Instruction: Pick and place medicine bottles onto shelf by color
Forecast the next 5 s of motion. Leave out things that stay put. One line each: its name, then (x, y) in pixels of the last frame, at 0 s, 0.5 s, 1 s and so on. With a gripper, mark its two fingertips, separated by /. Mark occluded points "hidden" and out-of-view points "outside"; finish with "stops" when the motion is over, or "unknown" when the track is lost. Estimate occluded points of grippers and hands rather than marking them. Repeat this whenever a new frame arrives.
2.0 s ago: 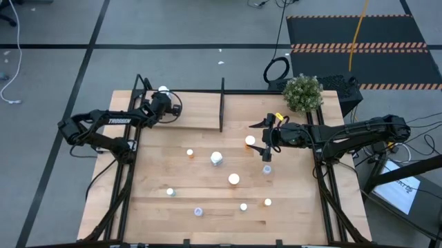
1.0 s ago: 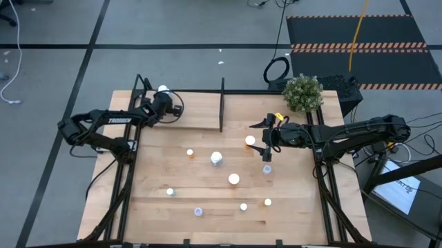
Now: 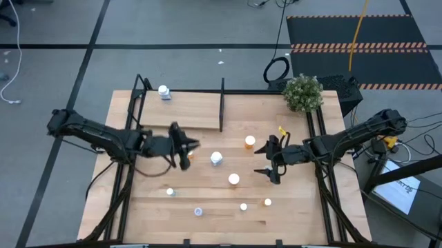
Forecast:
robot's left gripper: (201, 143)/(202, 146) (212, 156)/(214, 166) (218, 152)/(217, 167) (219, 148)/(219, 162) (217, 153)/(218, 162) (217, 155)/(218, 164) (216, 153)/(219, 161) (215, 148)/(219, 155) (217, 147)/(222, 153) (219, 147)/(224, 154) (216, 143)/(223, 161)
robot's right gripper: (254, 171)/(254, 154) (252, 170)/(253, 153) (252, 170)/(253, 154) (252, 170)/(255, 156) (252, 171)/(255, 156) (252, 173)/(253, 156) (236, 165)/(240, 150) (219, 166)/(225, 150) (215, 160)/(222, 145) (215, 159)/(220, 148) (215, 164)/(219, 153)

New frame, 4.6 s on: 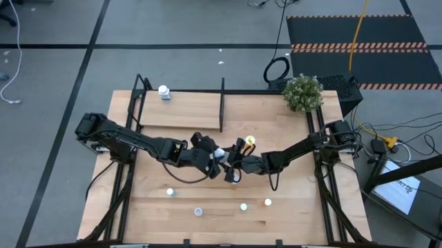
large white bottle with blue label: (221, 156) (221, 162) (222, 168) (222, 169) (223, 169) (224, 169) (223, 169) (220, 166) (208, 148) (187, 124) (175, 117)
robot's left gripper: (219, 148)/(224, 157) (216, 141)/(222, 160) (213, 152)/(216, 173) (217, 162)/(224, 182) (221, 161)/(228, 176) (222, 163)/(227, 175) (222, 164)/(227, 176) (221, 162)/(226, 173) (206, 143)/(214, 152) (180, 119)/(191, 123) (163, 112)/(174, 113)
robot's right gripper: (215, 160)/(219, 150) (216, 167)/(218, 156) (219, 177)/(217, 166) (223, 179)/(219, 168) (222, 178)/(217, 166) (222, 178)/(217, 166) (221, 177)/(217, 165) (224, 173)/(221, 156) (239, 160)/(239, 142) (241, 147)/(243, 128) (245, 138)/(248, 119)

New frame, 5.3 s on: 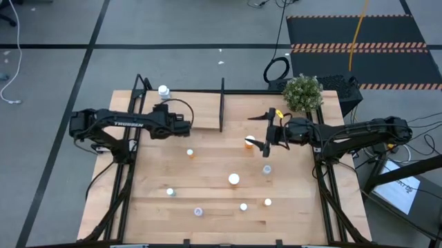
robot's left gripper: (157, 113)/(167, 113) (156, 112)/(166, 111) (156, 112)/(166, 111) (155, 113)/(169, 113) (154, 112)/(168, 111) (154, 103)/(169, 102) (159, 113)/(173, 116) (158, 126)/(164, 127) (161, 123)/(165, 124) (163, 119)/(167, 119) (161, 116)/(165, 116)

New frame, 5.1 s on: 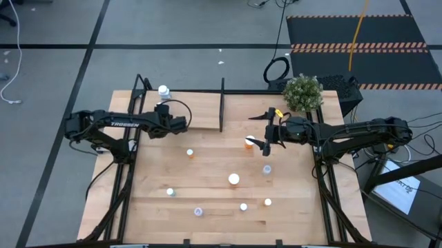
robot's left gripper: (161, 115)/(166, 115) (164, 113)/(168, 114) (174, 116)/(178, 117) (184, 132)/(187, 135) (190, 156)/(193, 160) (192, 165)/(194, 170) (192, 170)/(197, 181) (204, 175)/(207, 184) (186, 179)/(190, 190) (169, 190)/(173, 204) (169, 189)/(173, 201)
robot's right gripper: (246, 137)/(249, 119) (246, 137)/(249, 119) (246, 137)/(249, 119) (247, 141)/(251, 124) (249, 150)/(250, 133) (250, 159)/(250, 142) (245, 153)/(246, 135) (245, 152)/(246, 134) (243, 149)/(244, 131) (242, 148)/(244, 130) (243, 154)/(244, 135)

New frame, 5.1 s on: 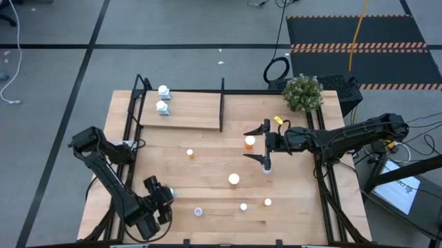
small white bottle with teal label: (171, 192) (171, 192) (171, 192) (171, 192) (171, 192) hidden (179, 161) (178, 132) (176, 94) hidden hidden
robot's left gripper: (169, 188)/(173, 199) (170, 188)/(174, 199) (170, 189)/(173, 196) (170, 189)/(173, 195) (171, 188)/(174, 194) (171, 188)/(173, 194) (179, 163)/(181, 169) (185, 121)/(188, 126) (176, 92)/(180, 96) (178, 91)/(182, 93) (178, 90)/(183, 92)

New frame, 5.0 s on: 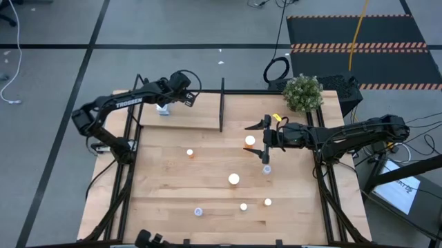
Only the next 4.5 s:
robot's left gripper: (178, 90)/(183, 92) (177, 92)/(182, 93) (176, 92)/(181, 93) (175, 93)/(180, 95) (175, 93)/(181, 94) (173, 90)/(182, 93) (181, 91)/(190, 95) (197, 118)/(204, 126) (202, 152)/(206, 164) (203, 161)/(206, 174)
robot's right gripper: (243, 148)/(245, 129) (243, 148)/(245, 129) (243, 148)/(245, 129) (243, 148)/(245, 129) (243, 148)/(245, 129) (243, 148)/(245, 129) (243, 148)/(245, 130) (243, 154)/(244, 137) (252, 188)/(250, 173) (245, 208)/(242, 193)

